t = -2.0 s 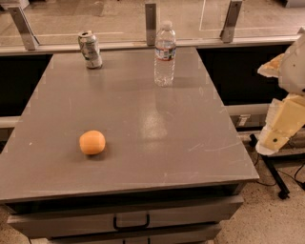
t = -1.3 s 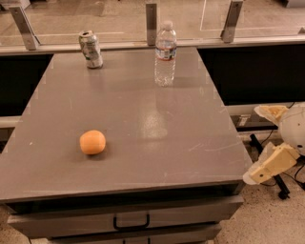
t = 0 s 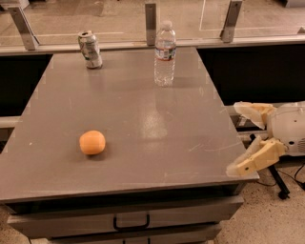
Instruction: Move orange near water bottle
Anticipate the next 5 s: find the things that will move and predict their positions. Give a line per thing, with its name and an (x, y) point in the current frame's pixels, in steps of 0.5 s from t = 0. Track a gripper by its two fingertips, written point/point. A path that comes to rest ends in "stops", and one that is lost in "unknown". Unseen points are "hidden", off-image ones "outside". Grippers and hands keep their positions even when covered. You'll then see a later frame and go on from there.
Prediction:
robot gripper: (229, 171)/(236, 106) (202, 174)/(214, 104) (175, 181)/(196, 105) (149, 186)/(175, 107) (124, 188)/(152, 110) (105, 185)/(135, 113) (95, 181)/(129, 114) (87, 178)/(123, 114) (78, 176)/(118, 114) (77, 169)/(110, 119) (77, 161)/(102, 124)

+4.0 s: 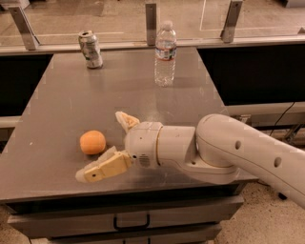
orange: (92, 142) (92, 142) (92, 142) (91, 144) (88, 145) (88, 145) (99, 142) (119, 136) (139, 124) (157, 114) (173, 111)
robot gripper: (78, 176)/(118, 114) (77, 169)/(110, 119) (77, 161)/(102, 124) (77, 153)/(95, 128) (77, 151)/(92, 130) (76, 151)/(91, 130) (88, 147)/(103, 127) (109, 140)/(123, 122) (130, 128)/(144, 111) (147, 118)/(162, 102) (164, 114)/(179, 100)

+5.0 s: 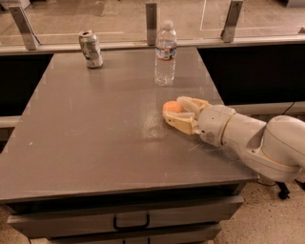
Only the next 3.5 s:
orange: (173, 111) (183, 101) (193, 91) (192, 85) (188, 83) (183, 82) (182, 83) (181, 84)
robot gripper: (164, 114)/(179, 100) (174, 104)/(189, 91) (185, 94)/(200, 82) (184, 87)/(198, 76) (180, 85)/(194, 73) (175, 84)/(189, 72) (170, 89)/(193, 71) (167, 94)/(198, 70)

